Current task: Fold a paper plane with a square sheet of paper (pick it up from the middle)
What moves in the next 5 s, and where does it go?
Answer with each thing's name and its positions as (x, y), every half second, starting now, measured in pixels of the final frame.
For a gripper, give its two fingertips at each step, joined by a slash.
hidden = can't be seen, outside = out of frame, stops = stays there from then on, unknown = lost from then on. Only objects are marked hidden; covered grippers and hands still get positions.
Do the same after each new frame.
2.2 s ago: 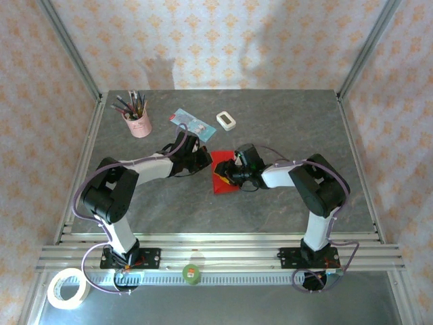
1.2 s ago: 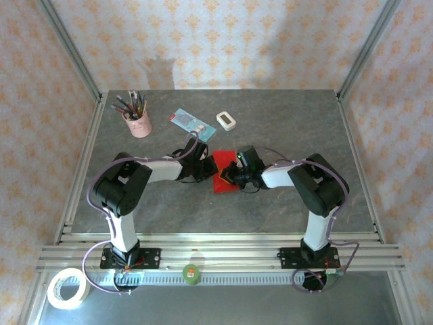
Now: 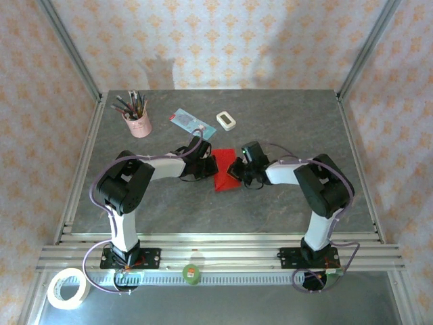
robot's left gripper: (215, 171)/(215, 171) (215, 171)/(215, 171) (215, 171)/(215, 171) (216, 170)/(216, 170) (217, 169)/(217, 169) (217, 170)/(218, 170) (223, 173)/(224, 173) (226, 177)/(226, 177) (225, 178)/(225, 178) (225, 178)/(225, 178) (218, 182)/(218, 182)
robot's right gripper: (228, 173)/(229, 173) (225, 170)/(225, 170) (230, 172)/(230, 172) (244, 163)/(244, 164) (228, 172)/(228, 172) stops

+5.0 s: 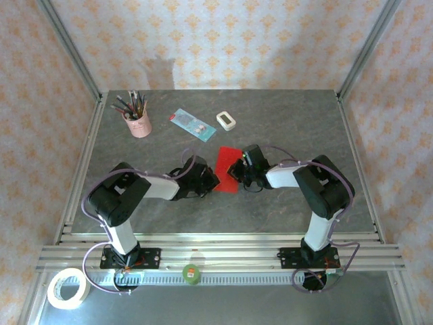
robot's left gripper: (218, 182)/(218, 182) (208, 187)/(208, 187) (213, 174)/(214, 173) (220, 168)/(222, 167) (218, 163)/(219, 162) (216, 165)/(217, 164) (215, 158)/(219, 156) (222, 168)/(223, 168) (215, 172)/(215, 171) stops
robot's right gripper: (230, 174)/(230, 174) (229, 174)/(230, 174) (228, 171)/(228, 172) (234, 164)/(237, 167) (236, 164)/(241, 170) (232, 170)/(236, 176) (232, 169)/(237, 176) (232, 169)/(237, 175) (232, 171)/(235, 176) (230, 175)/(232, 178) (228, 173)/(229, 175)

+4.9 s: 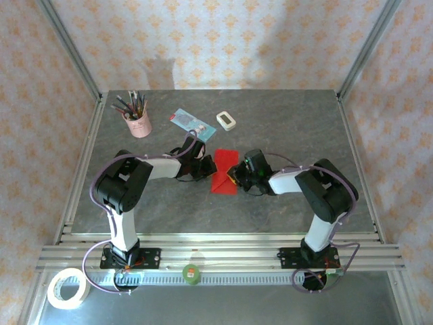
red folded paper: (225, 171) (225, 163) (225, 154) (220, 146) (215, 138) (216, 139) (219, 144) (199, 142) (185, 144) (197, 157) (214, 169)
robot's left gripper: (215, 171)/(216, 171) (211, 170)/(215, 168) (198, 159)/(210, 149) (206, 157)/(213, 151) (213, 154)/(217, 150) (213, 151)/(215, 149) (212, 151)/(213, 150) (202, 148)/(203, 148) (182, 144)/(183, 144) (199, 162)/(201, 163) (218, 171)/(228, 171)
robot's right gripper: (228, 174)/(230, 176) (229, 171)/(229, 171) (229, 152)/(229, 152) (222, 144)/(223, 144) (223, 141)/(223, 141) (223, 142)/(223, 142) (226, 141)/(228, 143) (248, 135)/(255, 143) (253, 142)/(263, 150) (260, 143)/(271, 152) (260, 145)/(270, 155)

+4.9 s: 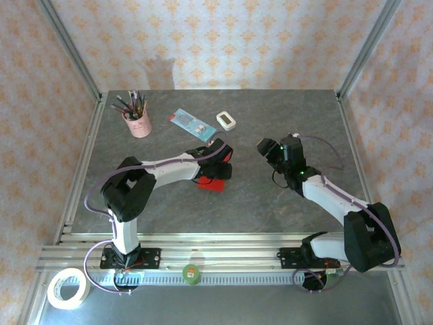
robot's left gripper: (218, 171)/(227, 172) (192, 162)/(204, 157) (184, 175)/(201, 165) (189, 179)/(204, 170) (200, 180)/(209, 174) (205, 183)/(212, 178) (208, 186)/(212, 183) (214, 180)/(217, 178) (212, 175)/(215, 173) (212, 175)/(212, 175) (211, 175)/(211, 174)
robot's right gripper: (262, 144)/(272, 154) (238, 163)/(243, 167) (219, 173)/(220, 174) (219, 177)/(220, 178) (225, 178)/(226, 178) (226, 174)/(227, 175) (227, 174)/(228, 175) (227, 174)/(228, 175) (227, 174)/(228, 175) (227, 172)/(230, 173) (221, 160)/(234, 160)

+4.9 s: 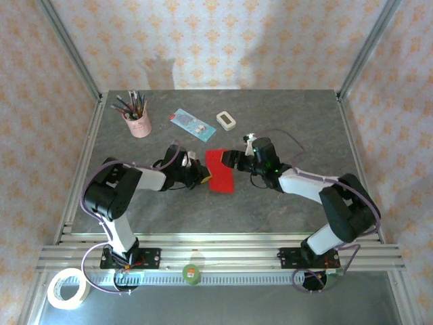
robot's left gripper: (211, 175)/(211, 175) (211, 175)/(211, 175) (211, 175)/(211, 175) (211, 175)/(211, 175) (204, 171)/(207, 167) (206, 162)/(210, 158) (210, 164)/(212, 163) stops
robot's right gripper: (222, 157)/(234, 158) (217, 181)/(231, 170) (214, 193)/(225, 179) (217, 185)/(222, 178) (216, 186)/(216, 185) (216, 189)/(216, 189) (214, 190)/(214, 190) (215, 183)/(215, 183) (218, 185)/(218, 185) stops

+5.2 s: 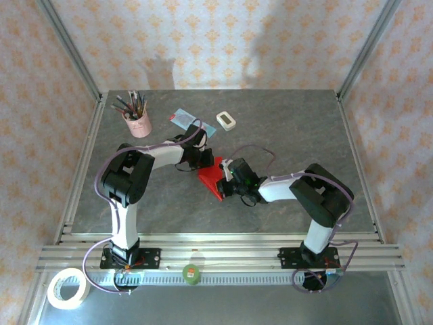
robot's left gripper: (211, 165)/(212, 164) (208, 161)/(213, 160) (205, 171)/(207, 170) (210, 176)/(211, 175) (208, 180)/(209, 179) stops
robot's right gripper: (218, 185)/(218, 185) (218, 185)/(218, 185) (218, 185)/(218, 185) (217, 185)/(217, 185) (217, 184)/(217, 184) (217, 185)/(217, 184) (217, 184)/(217, 184) (217, 177)/(221, 177) (214, 190)/(214, 190) stops

